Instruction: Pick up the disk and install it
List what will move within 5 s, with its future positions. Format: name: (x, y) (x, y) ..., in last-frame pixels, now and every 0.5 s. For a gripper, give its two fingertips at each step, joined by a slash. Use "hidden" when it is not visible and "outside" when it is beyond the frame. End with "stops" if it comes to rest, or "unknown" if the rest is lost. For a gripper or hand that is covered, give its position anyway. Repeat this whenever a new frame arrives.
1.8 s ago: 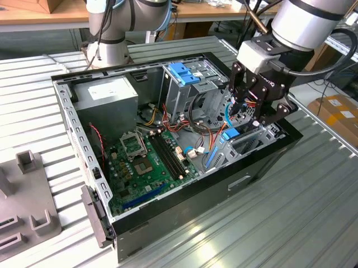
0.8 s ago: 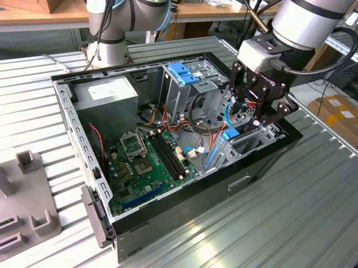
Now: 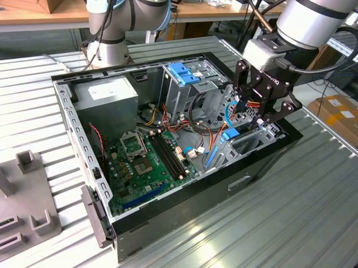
gripper: (238, 112)/(252, 126) (240, 111)/(253, 125) (240, 111)/(254, 125) (240, 111)/(254, 125) (241, 110)/(255, 124) (242, 109)/(255, 123) (241, 106)/(254, 120) (242, 105)/(255, 119) (241, 102)/(254, 115) (240, 99)/(253, 112) (241, 100)/(253, 113)

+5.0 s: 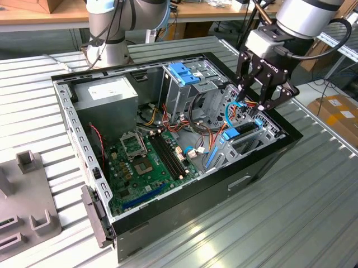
gripper: (241, 100)/(253, 113) (241, 101)/(254, 114) (241, 102)/(254, 115) (242, 103)/(253, 115) (245, 107)/(250, 112) (246, 109)/(248, 110) (246, 109)/(248, 111) (246, 110)/(248, 112) (245, 110)/(247, 112) (246, 111)/(248, 113) (246, 113)/(248, 115)

